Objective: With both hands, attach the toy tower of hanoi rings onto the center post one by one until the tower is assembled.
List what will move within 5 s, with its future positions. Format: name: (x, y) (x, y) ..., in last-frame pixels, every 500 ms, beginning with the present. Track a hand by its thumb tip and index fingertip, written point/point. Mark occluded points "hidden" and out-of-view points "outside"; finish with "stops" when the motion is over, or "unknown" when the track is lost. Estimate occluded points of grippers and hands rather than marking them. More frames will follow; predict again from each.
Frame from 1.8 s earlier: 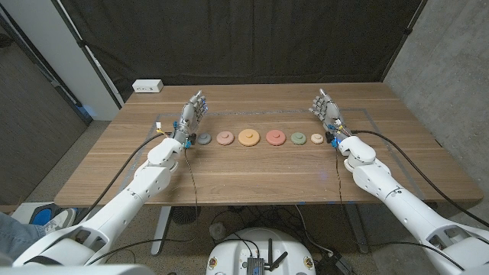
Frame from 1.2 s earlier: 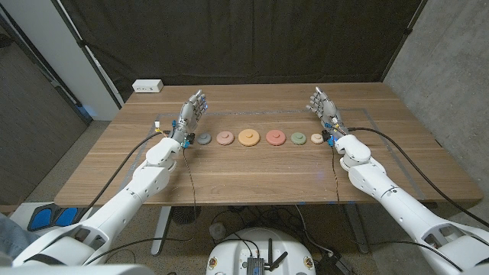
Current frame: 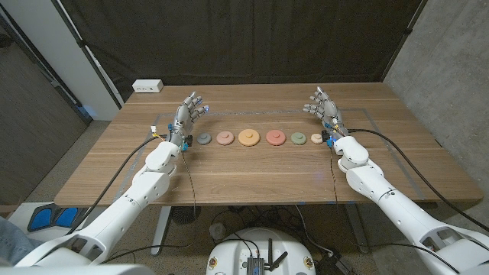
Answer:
left robot hand: (194, 92)/(200, 98) (193, 93)/(199, 98) (193, 94)/(199, 98) (193, 95)/(199, 98) (193, 95)/(199, 99) (195, 97)/(198, 101) (197, 100)/(197, 101) (200, 101)/(198, 101) stops
right robot hand: (318, 87)/(314, 93) (318, 87)/(314, 93) (318, 87)/(314, 92) (318, 87)/(314, 92) (316, 89)/(314, 93) (315, 92)/(313, 95) (314, 94)/(314, 95) (315, 96)/(315, 94) (316, 99)/(316, 94) stops

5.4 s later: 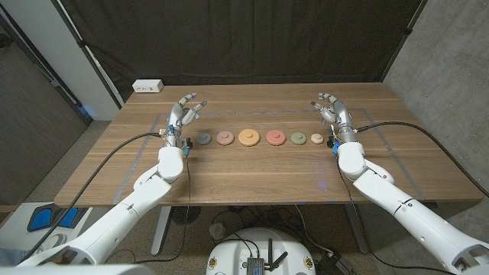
left robot hand: (206, 102)/(196, 94) (209, 103)/(198, 94) (210, 105)/(199, 95) (209, 108)/(197, 95) (208, 110)/(194, 96) (208, 112)/(195, 98) (209, 114)/(198, 99) (212, 117)/(202, 102) (212, 118)/(204, 104) (214, 120)/(206, 106) (215, 122)/(207, 107)
right robot hand: (312, 102)/(319, 94) (308, 104)/(317, 93) (304, 106)/(314, 92) (303, 108)/(313, 91) (305, 111)/(313, 92) (306, 114)/(313, 96) (306, 117)/(313, 99) (306, 118)/(313, 101) (306, 120)/(311, 103) (305, 121)/(310, 106) (304, 124)/(308, 108)

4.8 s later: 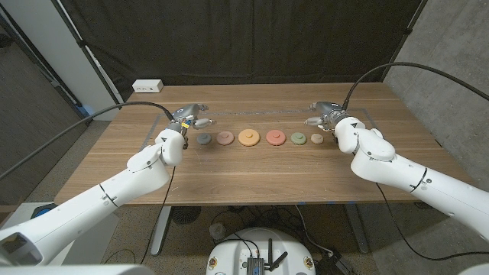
right robot hand: (305, 122)/(309, 107) (302, 126)/(306, 109) (300, 130)/(303, 111) (296, 133)/(299, 114) (292, 134)/(296, 115) (288, 134)/(291, 115) (284, 135)/(288, 116) (280, 136)/(284, 117) (276, 137)/(281, 118) (274, 138)/(278, 119) (272, 139)/(276, 121)

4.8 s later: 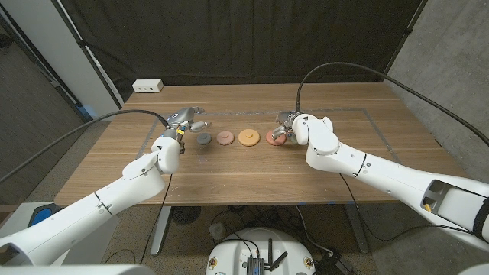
right robot hand: (273, 138)/(277, 120) (272, 140)/(276, 122) (272, 141)/(276, 125) (273, 143)/(276, 127) (273, 145)/(277, 129) (273, 145)/(277, 130) (273, 145)/(277, 130) (273, 146)/(277, 130) (273, 146)/(277, 130) (273, 145)/(276, 129) (272, 142)/(276, 126)

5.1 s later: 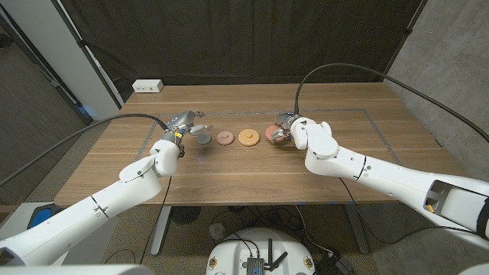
red toy ring: (275, 133) (274, 130) (271, 128) (267, 127) (263, 127) (259, 127) (255, 127) (251, 127) (249, 127) stops
left robot hand: (212, 126)/(204, 115) (212, 126)/(205, 115) (212, 127)/(204, 115) (208, 127)/(201, 115) (206, 127)/(199, 116) (205, 127)/(197, 116) (203, 128)/(196, 116) stops
right robot hand: (272, 141)/(276, 125) (271, 138)/(275, 122) (269, 136)/(272, 120) (265, 135)/(268, 119) (261, 135)/(263, 119) (257, 135)/(259, 119) (254, 134)/(255, 118) (250, 135)/(251, 119) (247, 136)/(248, 119) stops

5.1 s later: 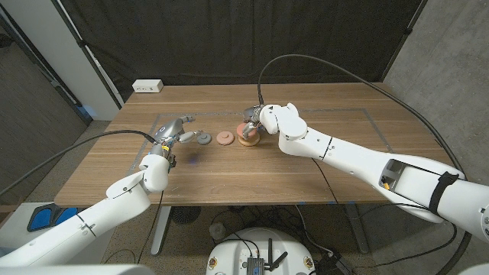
right robot hand: (245, 138)/(247, 122) (247, 140)/(248, 124) (248, 141)/(250, 126) (249, 141)/(251, 127) (250, 141)/(252, 127) (250, 142)/(252, 127) (250, 142)/(251, 126) (249, 141)/(250, 125) (252, 138)/(253, 121) (254, 134)/(256, 117) (256, 131)/(258, 114)

